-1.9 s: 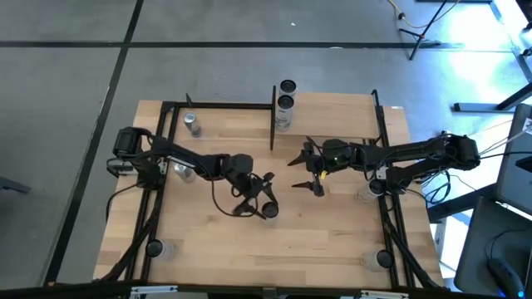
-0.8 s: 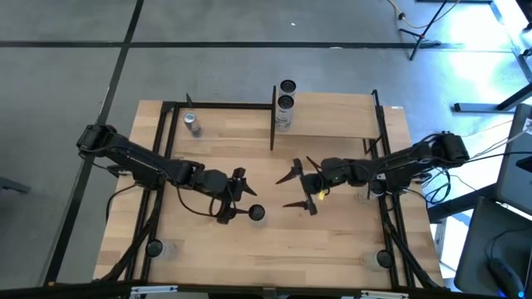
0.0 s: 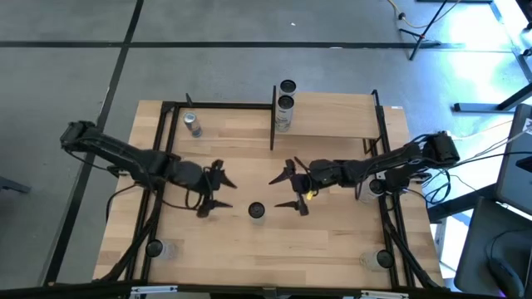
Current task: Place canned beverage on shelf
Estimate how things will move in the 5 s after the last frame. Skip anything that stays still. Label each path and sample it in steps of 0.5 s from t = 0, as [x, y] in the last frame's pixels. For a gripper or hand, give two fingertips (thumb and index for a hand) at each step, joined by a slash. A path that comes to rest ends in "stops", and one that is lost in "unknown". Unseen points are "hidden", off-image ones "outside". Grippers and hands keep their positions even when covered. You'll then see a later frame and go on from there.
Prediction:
tall white can with black lid: [257, 214] [258, 214] [260, 213] [261, 213] [261, 213] [261, 213] [261, 213] [265, 205] [290, 169] [308, 125] [306, 107]
robot's left gripper: [238, 189]/[233, 206] [244, 201]/[240, 217] [254, 195]/[252, 211] [253, 190]/[252, 206] [253, 190]/[252, 206] [253, 189]/[252, 205] [253, 189]/[252, 205] [252, 190]/[251, 205] [252, 190]/[251, 205] stops
robot's right gripper: [274, 205]/[269, 185] [266, 204]/[262, 184] [266, 203]/[263, 183] [274, 204]/[270, 184] [267, 212]/[260, 192] [262, 220]/[255, 200] [257, 221]/[250, 201] [256, 216]/[252, 203] [284, 173]/[283, 159] [303, 122]/[304, 109] [297, 105]/[297, 94]

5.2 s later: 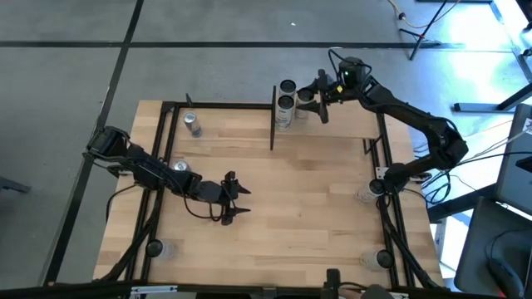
tall white can with black lid: [377, 261] [377, 261] [377, 261] [377, 261] [377, 261] [377, 261] [377, 261] [377, 261] [375, 260] [361, 247] [332, 192]
robot's left gripper: [251, 194]/[250, 209] [251, 194]/[251, 209] [251, 194]/[250, 209] [251, 194]/[251, 209] [254, 201]/[254, 218] [272, 225]/[271, 242] [267, 239]/[267, 256] [266, 240]/[266, 258] [266, 240]/[267, 257] [266, 238]/[267, 255] [267, 236]/[267, 254]
robot's right gripper: [297, 104]/[297, 93] [297, 102]/[298, 91] [299, 100]/[301, 82] [318, 129]/[320, 111] [342, 186]/[344, 166] [362, 238]/[363, 215] [376, 268]/[382, 246] [379, 270]/[388, 248] [376, 268]/[383, 248] [359, 251]/[360, 237] [329, 201]/[328, 187]

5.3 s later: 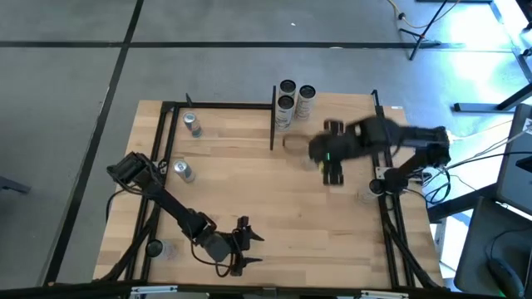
tall white can with black lid: [314, 159] [308, 126] [304, 116] [315, 131] [332, 160] [344, 180] [346, 181] [344, 181] [319, 184] [288, 191] [283, 195]
robot's left gripper: [264, 240]/[262, 258] [258, 224]/[255, 240] [252, 215]/[249, 231] [253, 217]/[249, 233] [253, 218]/[249, 233] [255, 220]/[252, 236] [256, 214]/[256, 230] [256, 212]/[256, 229] stops
robot's right gripper: [318, 163]/[319, 149] [314, 126]/[316, 114] [309, 118]/[312, 107] [305, 118]/[310, 98] [316, 138]/[321, 122] [329, 175]/[334, 158] [342, 184]/[346, 168] [339, 191]/[343, 176] [316, 191]/[318, 181] [279, 199]/[278, 188] [274, 207]/[273, 192]

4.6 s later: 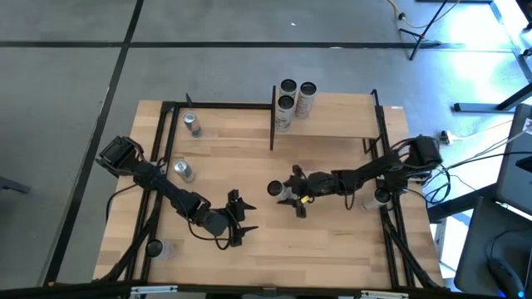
tall white can with black lid: [283, 193] [283, 196] [287, 198] [286, 198] [282, 198] [278, 198] [276, 199] [274, 195] [274, 193] [273, 194] [273, 197]
hand on the left: outside outside outside outside outside outside outside outside outside [17, 230]/[21, 238] [52, 219]/[56, 227]
robot's left gripper: [257, 209]/[258, 226] [257, 209]/[258, 226] [263, 203]/[265, 219] [279, 220]/[278, 236] [285, 216]/[284, 232] [283, 215]/[282, 232] [278, 212]/[279, 228] [272, 206]/[275, 222] [271, 211]/[273, 227] [273, 202]/[276, 218] [267, 202]/[271, 218]
robot's right gripper: [276, 201]/[276, 189] [275, 209]/[274, 192] [291, 207]/[288, 186] [300, 191]/[302, 169] [288, 193]/[290, 171] [281, 188]/[285, 166] [282, 193]/[283, 171] [283, 203]/[283, 181] [285, 183]/[290, 162] [276, 185]/[279, 163] [278, 196]/[280, 174]

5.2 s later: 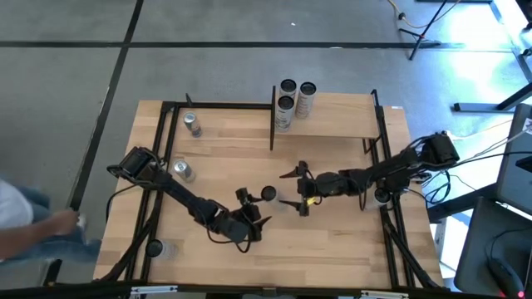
tall white can with black lid: [273, 199] [273, 197] [273, 196] [273, 199] [273, 199] [273, 199] [273, 199] [273, 196] [297, 169] [312, 131] [311, 121]
hand on the left: [75, 212]/[79, 219] [45, 196]/[47, 204] [33, 162]/[37, 169] outside [13, 224]/[17, 233] outside outside outside outside outside outside
hand on the right: outside [58, 122]/[66, 120] [56, 133]/[63, 130] [62, 138]/[70, 135] outside outside outside outside outside outside outside
robot's left gripper: [267, 200]/[271, 216] [267, 200]/[271, 216] [267, 201]/[271, 217] [267, 209]/[270, 225] [256, 212]/[257, 229] stops
robot's right gripper: [279, 200]/[280, 177] [279, 198]/[280, 176] [279, 199]/[280, 176] [280, 200]/[280, 178] [284, 202]/[282, 179] [269, 202]/[269, 178] [269, 205]/[270, 183] [271, 200]/[271, 188] [297, 175]/[298, 162] [313, 128]/[316, 115] [307, 122]/[308, 111]

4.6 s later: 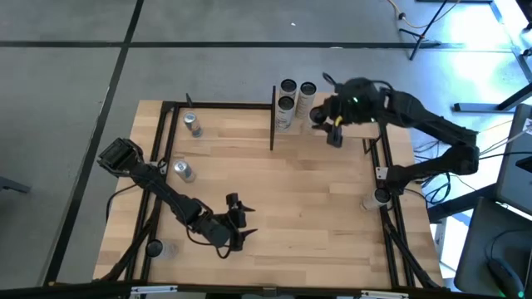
robot's left gripper: [255, 211]/[257, 228] [255, 213]/[256, 230] [255, 213]/[256, 230] [255, 213]/[256, 230] [255, 213]/[256, 230] [255, 213]/[256, 230] [257, 209]/[259, 226] [250, 197]/[251, 215] [233, 181]/[236, 198] [234, 172]/[240, 191] [232, 175]/[240, 192]
robot's right gripper: [313, 124]/[316, 112] [306, 120]/[307, 109] [305, 117]/[307, 105] [304, 118]/[307, 99] [307, 113]/[311, 93] [305, 131]/[305, 110] [306, 164]/[302, 141] [301, 211]/[293, 190] [291, 221]/[282, 200] stops

